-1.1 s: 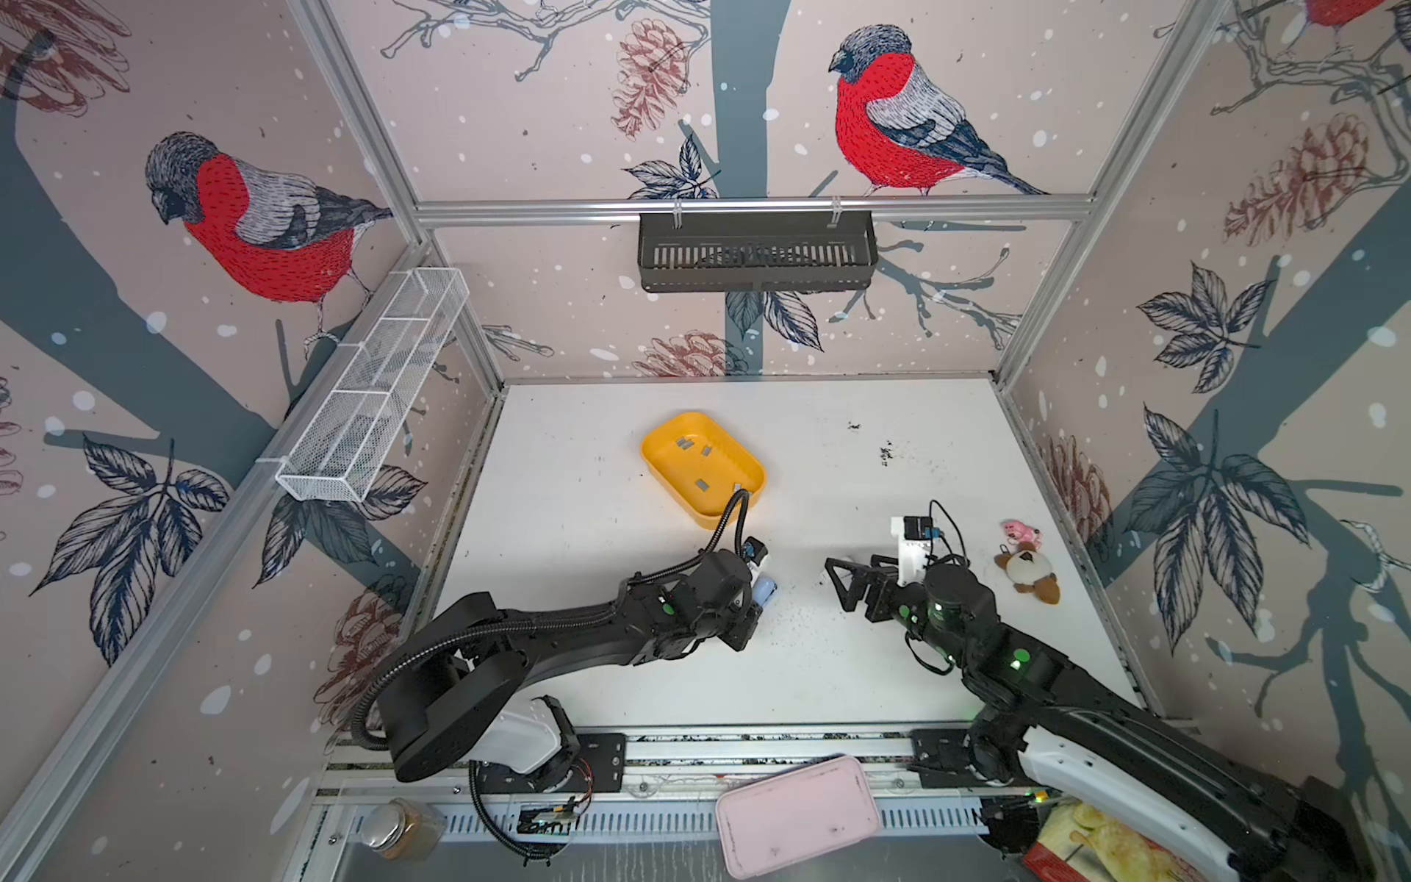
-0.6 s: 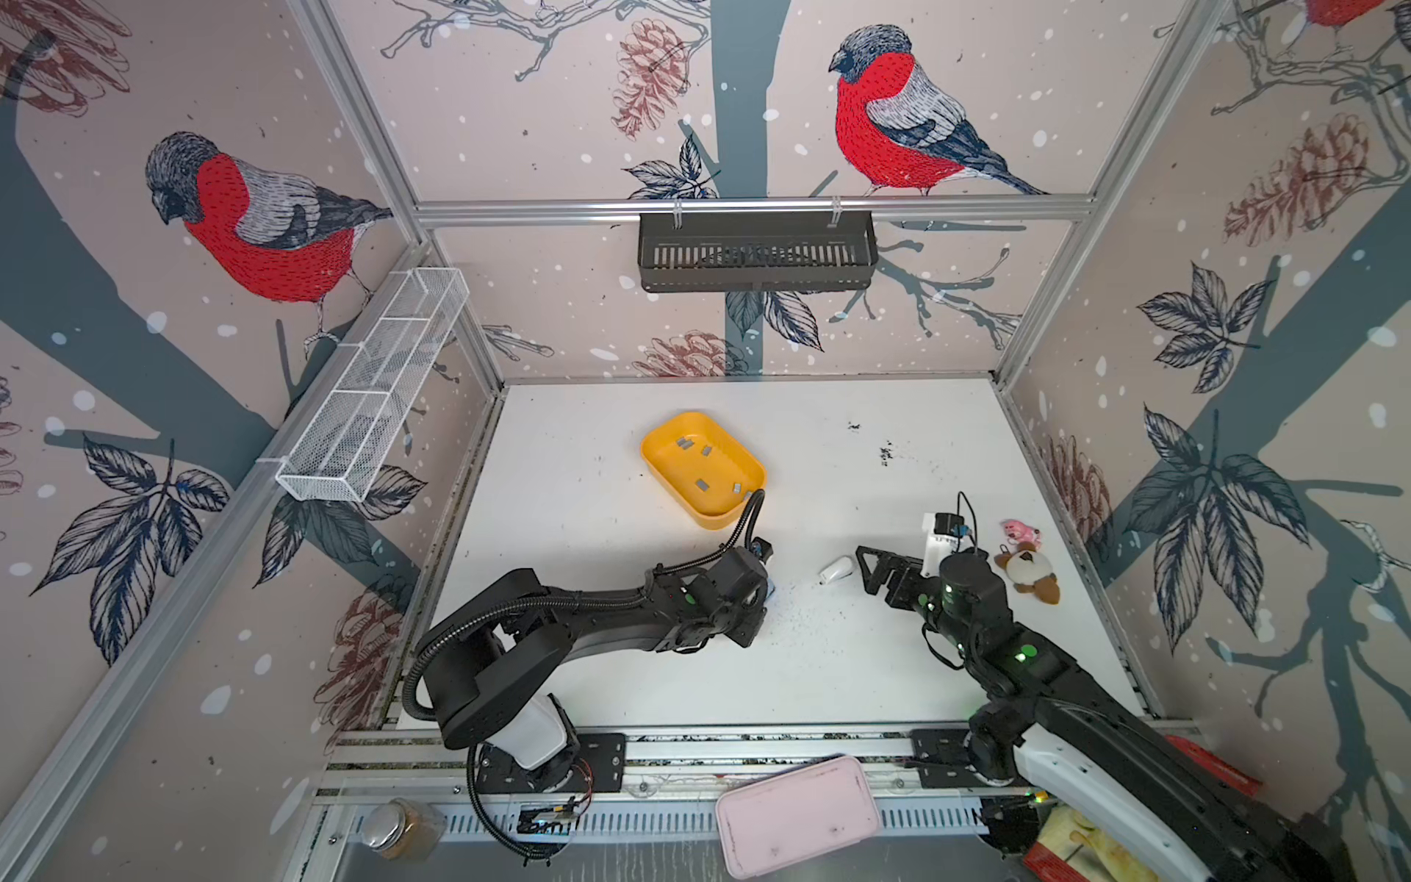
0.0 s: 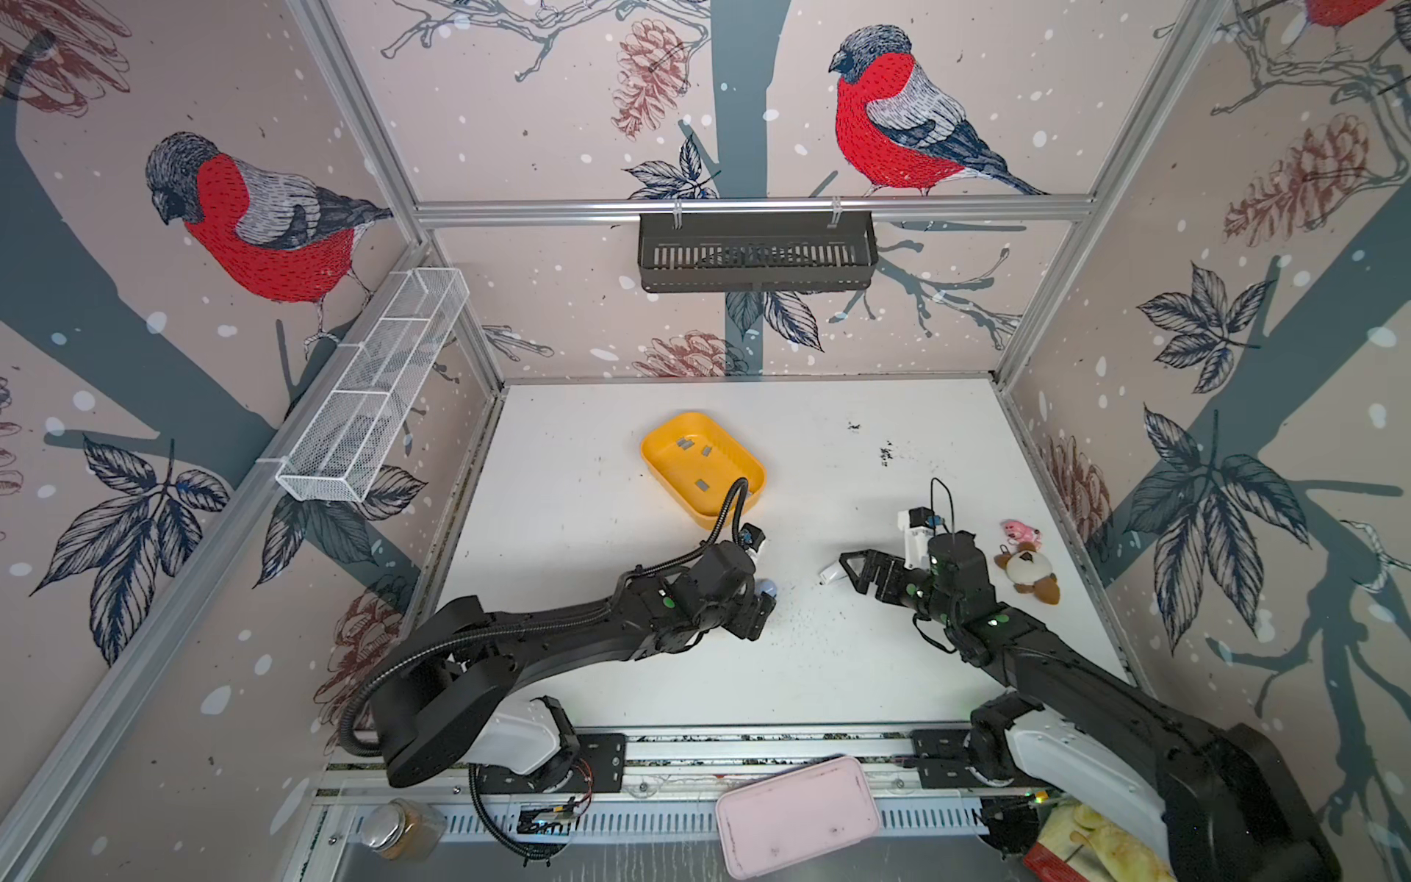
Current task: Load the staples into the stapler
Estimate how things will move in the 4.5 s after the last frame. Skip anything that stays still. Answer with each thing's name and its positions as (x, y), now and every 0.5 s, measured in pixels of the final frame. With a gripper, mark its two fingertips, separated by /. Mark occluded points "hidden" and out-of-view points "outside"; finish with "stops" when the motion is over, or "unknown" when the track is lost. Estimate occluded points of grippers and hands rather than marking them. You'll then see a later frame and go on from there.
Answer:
white stapler piece: (836, 569) (820, 575) (805, 580) stops
robot's left gripper: (736, 583)/(773, 605) (707, 571)/(758, 590) (679, 569)/(731, 579) (636, 560)/(688, 560) (565, 546)/(617, 529) (539, 540)/(595, 530) (549, 508)/(605, 505) (544, 494)/(597, 488) stops
robot's right gripper: (844, 555)/(878, 565) (820, 554)/(852, 559) (783, 573)/(817, 569) (819, 544)/(859, 543) (873, 539)/(919, 547) (911, 515)/(960, 531) (948, 495)/(1002, 515) (945, 494)/(999, 510) (940, 484)/(995, 494) (931, 489)/(985, 495)

